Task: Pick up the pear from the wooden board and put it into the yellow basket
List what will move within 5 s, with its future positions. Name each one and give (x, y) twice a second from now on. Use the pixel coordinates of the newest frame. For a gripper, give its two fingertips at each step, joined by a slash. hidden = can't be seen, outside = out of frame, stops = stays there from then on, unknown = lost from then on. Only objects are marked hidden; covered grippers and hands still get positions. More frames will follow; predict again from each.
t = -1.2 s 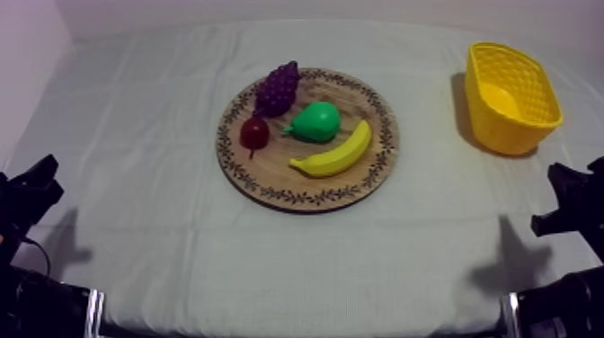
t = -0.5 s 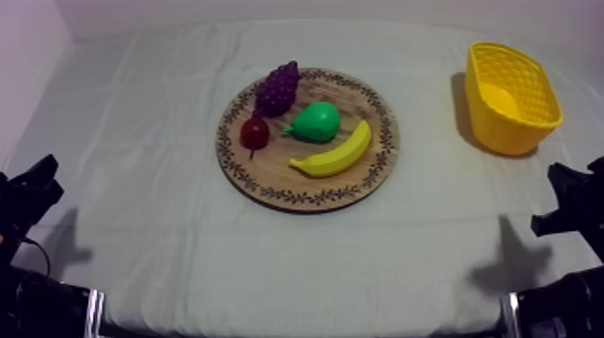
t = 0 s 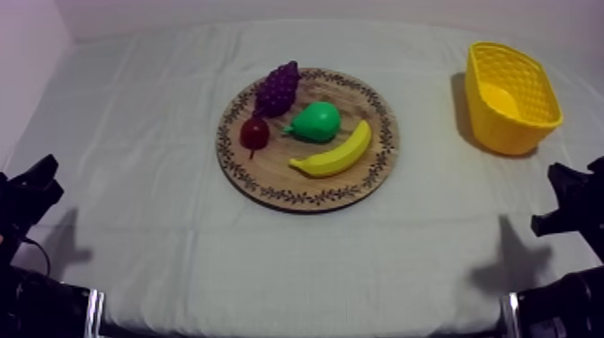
green pear: (315, 123) (315, 123) (315, 123) (315, 123) (315, 123) (315, 123) (315, 123) (315, 123) (315, 123) (350, 96) (407, 50)
robot's right gripper: (545, 167)/(545, 167) (548, 162)/(550, 162) (573, 82)/(574, 82) outside outside (336, 53)/(362, 21) (319, 83)/(347, 43) (303, 122)/(328, 86) (305, 138)/(328, 105) (308, 141)/(324, 118) (330, 99)/(348, 76)

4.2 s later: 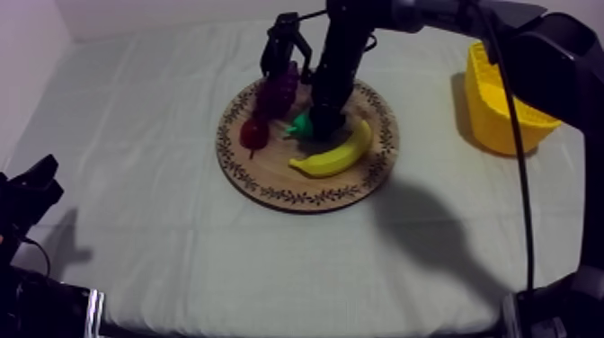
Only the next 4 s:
green pear: (315, 124) (373, 78) (430, 32) (508, 7) (528, 55) (508, 110) (508, 103) stops
robot's right gripper: (305, 140)/(325, 112) (310, 137)/(326, 114) (369, 59)/(390, 38) (487, 15)/(515, 9) (503, 61)/(532, 63) (511, 63)/(548, 70) (548, 43)/(581, 52) (575, 56)/(583, 57) (551, 155)/(552, 155)

